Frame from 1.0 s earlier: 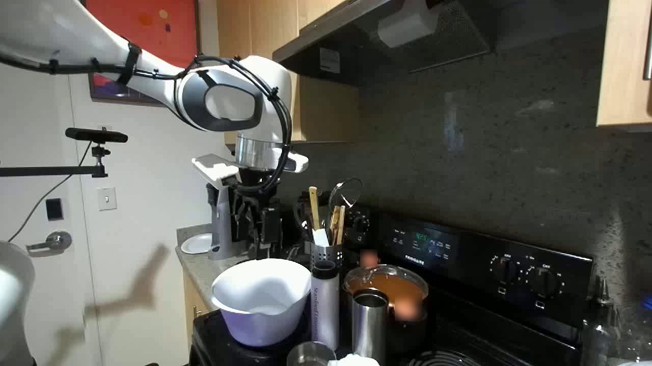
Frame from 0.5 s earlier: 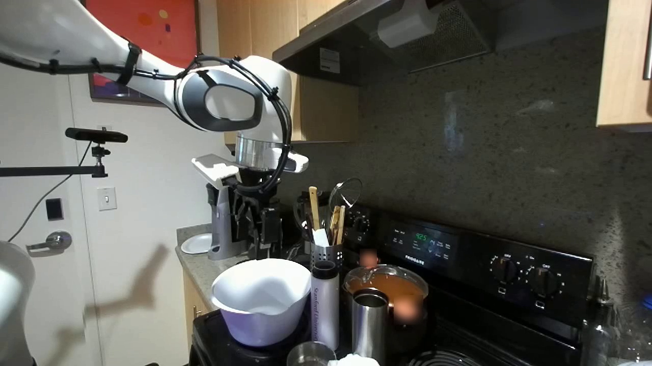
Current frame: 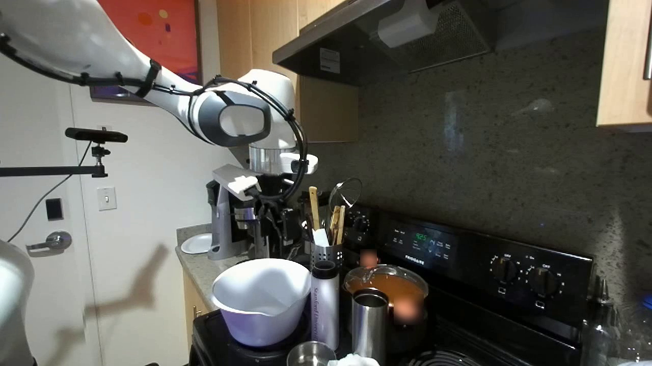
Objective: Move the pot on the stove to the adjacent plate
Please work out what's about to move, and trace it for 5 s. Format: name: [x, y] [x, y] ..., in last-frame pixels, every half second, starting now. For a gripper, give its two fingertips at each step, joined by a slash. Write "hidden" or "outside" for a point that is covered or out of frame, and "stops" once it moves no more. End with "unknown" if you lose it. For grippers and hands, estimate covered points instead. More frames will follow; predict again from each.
dark pot with orange handles: [386, 307] [386, 307] [386, 307] [386, 307] [386, 307] [386, 307] [387, 307] [386, 308] [392, 304] [399, 300] [408, 299]
gripper: [286, 252]/[266, 236] [324, 253]/[305, 238] [357, 259]/[338, 246] [389, 262]/[370, 249] [401, 277]/[384, 265] [392, 274]/[386, 270] [389, 272]/[386, 270] [387, 273]/[385, 271] [392, 263]/[389, 261] [399, 259]/[396, 256] [409, 260]/[406, 258]

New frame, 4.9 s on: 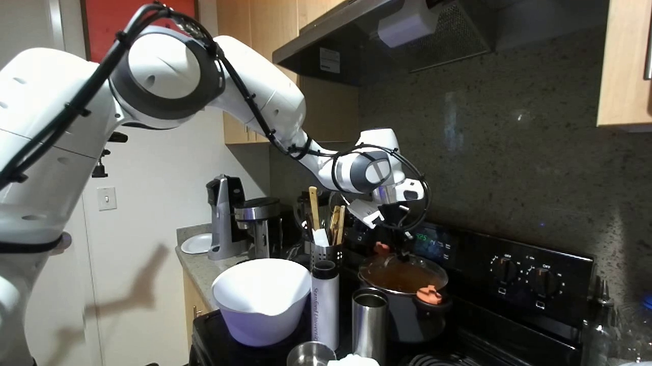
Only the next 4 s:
dark pot with orange handles: [403, 297] [422, 305] [440, 313] [448, 321] [457, 329] [464, 336] stops
gripper: [406, 260]/[403, 258] [419, 263]/[416, 260] [441, 271]/[438, 268] [462, 287]/[458, 284] [466, 305]/[463, 301] [473, 295]/[463, 287] [482, 261]/[458, 246] [446, 236]/[423, 224] [419, 228]/[395, 218]

